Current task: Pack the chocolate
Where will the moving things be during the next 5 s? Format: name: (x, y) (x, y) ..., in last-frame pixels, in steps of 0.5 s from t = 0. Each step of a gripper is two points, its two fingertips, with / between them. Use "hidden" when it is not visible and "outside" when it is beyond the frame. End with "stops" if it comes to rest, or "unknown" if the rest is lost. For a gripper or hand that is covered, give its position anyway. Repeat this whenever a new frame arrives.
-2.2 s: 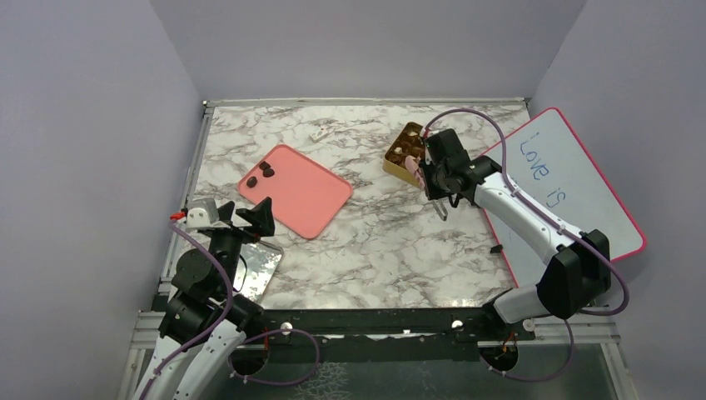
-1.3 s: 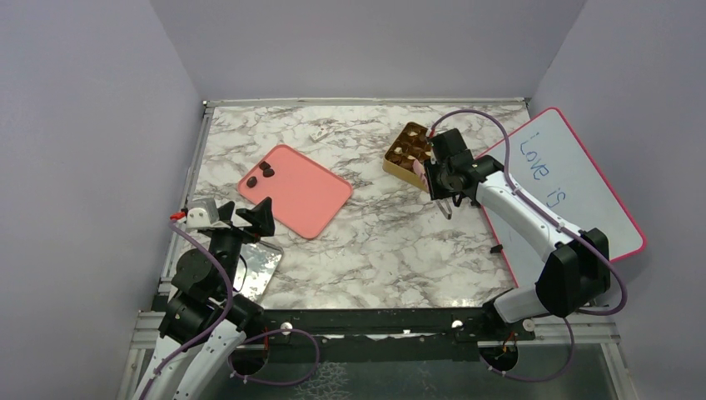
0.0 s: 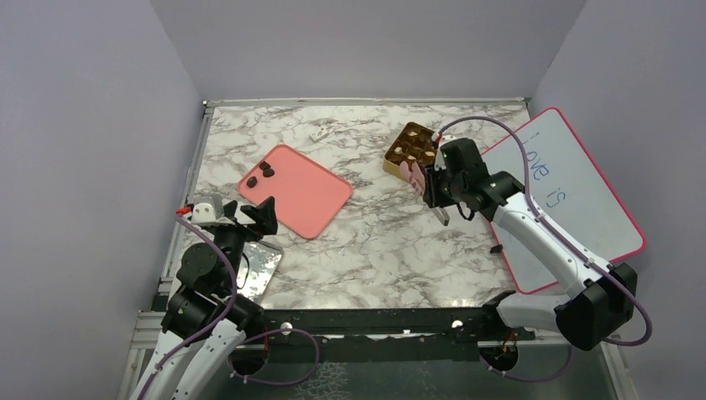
pink-tipped tongs: (426, 192) (397, 224) (388, 238) (388, 236) (389, 229) (369, 207) (361, 208) (348, 200) (334, 198) (321, 203) (301, 200)
robot's left gripper: (237, 200)/(271, 196) (237, 200)/(271, 196) (236, 200)/(271, 197) (239, 200)/(273, 196) (266, 199)/(299, 199) (300, 191)/(326, 189) (296, 194)/(321, 187) (285, 203)/(312, 195) (273, 181)/(303, 173) (269, 190)/(300, 182) (235, 192)/(268, 187)
robot's right gripper: (424, 198)/(433, 196) (397, 229)/(406, 225) (391, 246)/(401, 240) (388, 244)/(399, 239) (389, 236)/(397, 231) (371, 219)/(379, 211) (361, 220)/(368, 211) (354, 209)/(360, 200) (337, 210)/(343, 202) (331, 210)/(337, 201) (302, 206)/(309, 197)

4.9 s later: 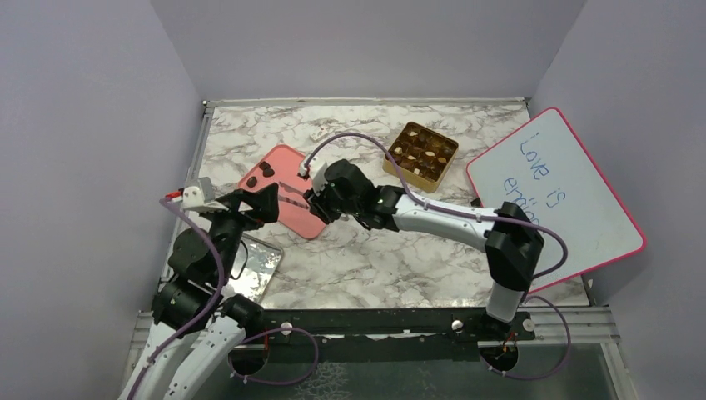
pink-tipped tongs: (310, 203) (285, 193) (283, 191) (282, 189) (281, 188) (285, 192) (294, 198) (317, 197) (363, 188) (411, 185) (431, 186)
dark chocolate piece: (252, 182) (252, 182) (252, 181) (255, 178) (254, 176) (260, 179) (271, 184) (296, 182) (345, 166) (394, 161) hidden
robot's left gripper: (243, 188)/(274, 182) (225, 201)/(258, 194) (215, 204)/(249, 196) (215, 204)/(249, 196) (215, 204)/(248, 196) (214, 204)/(248, 196) (215, 204)/(249, 196) (226, 201)/(260, 194) (250, 199)/(284, 197) stops
robot's right gripper: (311, 210)/(317, 202) (286, 203)/(292, 194) (283, 198)/(289, 190) (284, 199)/(290, 191) (278, 199)/(284, 191) (281, 199)/(285, 194) (297, 206)/(300, 201) (320, 206)/(323, 203) (366, 194)/(371, 190) (413, 189)/(419, 187) (433, 192)/(439, 191)

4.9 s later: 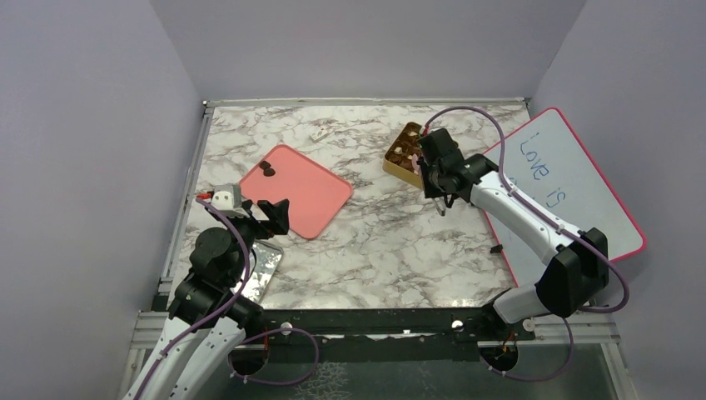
pink-tipped tongs: (429, 185) (438, 189) (440, 190) (440, 189) (435, 187) (412, 200) (391, 221) (386, 231) stops
robot's left gripper: (251, 199)/(286, 199) (250, 200)/(285, 199) (250, 200)/(285, 199) (250, 200)/(285, 199) (251, 200)/(285, 199) (252, 200)/(286, 199) (252, 200)/(286, 199) (252, 200)/(286, 198) (253, 201)/(287, 198) (258, 210)/(288, 197) (266, 240)/(282, 222)
robot's right gripper: (429, 190)/(435, 189) (439, 195)/(446, 194) (439, 198)/(449, 196) (440, 196)/(450, 194) (435, 192)/(444, 191) (410, 206)/(418, 204) (389, 228)/(397, 226) (384, 239)/(392, 237) (378, 247)/(395, 242) (377, 232)/(407, 225) (388, 234)/(417, 225)

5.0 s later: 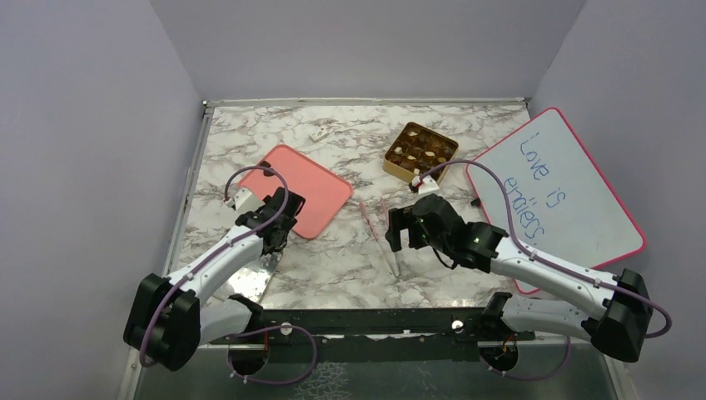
yellow bear-print tin lid with silver inside: (250, 271) (250, 271) (250, 271) (249, 259) (244, 225) (239, 191) (302, 180) (336, 192) (340, 200) (335, 214) (336, 200)
robot's left gripper: (266, 239)/(282, 221) (267, 242)/(271, 235) (268, 242)/(272, 235) (270, 239)/(270, 239) (260, 217)/(260, 217) (250, 192)/(250, 192) (315, 185)/(315, 185) (337, 214)/(337, 214) (336, 220)/(336, 220) (323, 198)/(333, 208) (281, 164)/(310, 173)
robot's right gripper: (387, 234)/(417, 225) (391, 236)/(421, 227) (391, 238)/(421, 228) (390, 236)/(418, 224) (388, 231)/(415, 217) (381, 235)/(404, 216) (379, 232)/(393, 196) (369, 200)/(374, 165) (367, 185)/(366, 177) (367, 197)/(366, 194) (362, 204)/(362, 201)

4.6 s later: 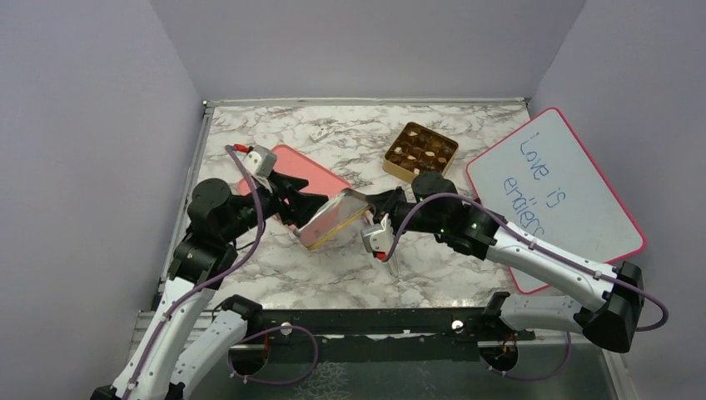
yellow bear-print tin lid with silver inside: (333, 219) (336, 193) (340, 168) (343, 143) (382, 128) (401, 139) (410, 140) (412, 139) (415, 137) (419, 139) (423, 142)
robot's left gripper: (309, 181)/(327, 195) (276, 163)/(305, 173) (258, 154)/(292, 163) (286, 165)/(317, 169) (310, 178)/(337, 181) (306, 182)/(333, 188) (304, 184)/(332, 190) (304, 185)/(332, 191) (319, 178)/(343, 179) (341, 145)/(359, 141) (365, 142)/(378, 140)
robot's right gripper: (366, 203)/(365, 200) (359, 203)/(359, 200) (357, 195)/(358, 192) (374, 164)/(376, 163) (408, 151)/(409, 153) (421, 150)/(422, 152) (423, 148)/(424, 150) (426, 146)/(427, 148) (428, 146)/(429, 147) (433, 148)/(433, 149) (436, 152)/(437, 154)

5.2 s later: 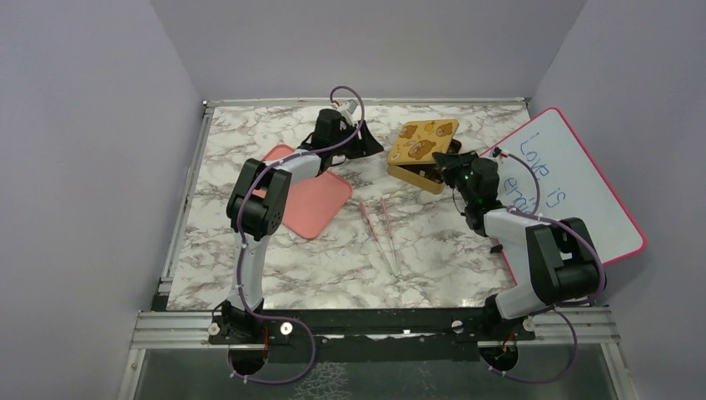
yellow bear-print tin lid with silver inside: (424, 143) (426, 144) (427, 148) (426, 151) (425, 154) (426, 154) (426, 154) (420, 153) (407, 153) stops
gold chocolate box: (425, 161) (427, 162) (427, 162) (426, 162) (425, 161) (426, 161) (426, 161) (419, 161) (406, 160) stops
robot's left gripper: (370, 149)/(381, 147) (381, 153)/(390, 152) (386, 155)/(392, 154) (388, 155)/(394, 154) (390, 150)/(398, 149) (393, 149)/(397, 149) (395, 152)/(400, 152) (390, 155)/(395, 155) (369, 152)/(377, 150) (367, 140)/(373, 139) (375, 138)/(375, 138)
robot's right gripper: (436, 154)/(437, 156) (438, 155)/(440, 158) (443, 161)/(448, 169) (454, 156)/(467, 172) (449, 152)/(463, 163) (449, 158)/(460, 166) (446, 160)/(456, 166) (443, 160)/(450, 164) (422, 162)/(431, 167) (431, 163)/(437, 165) (434, 142)/(434, 142)

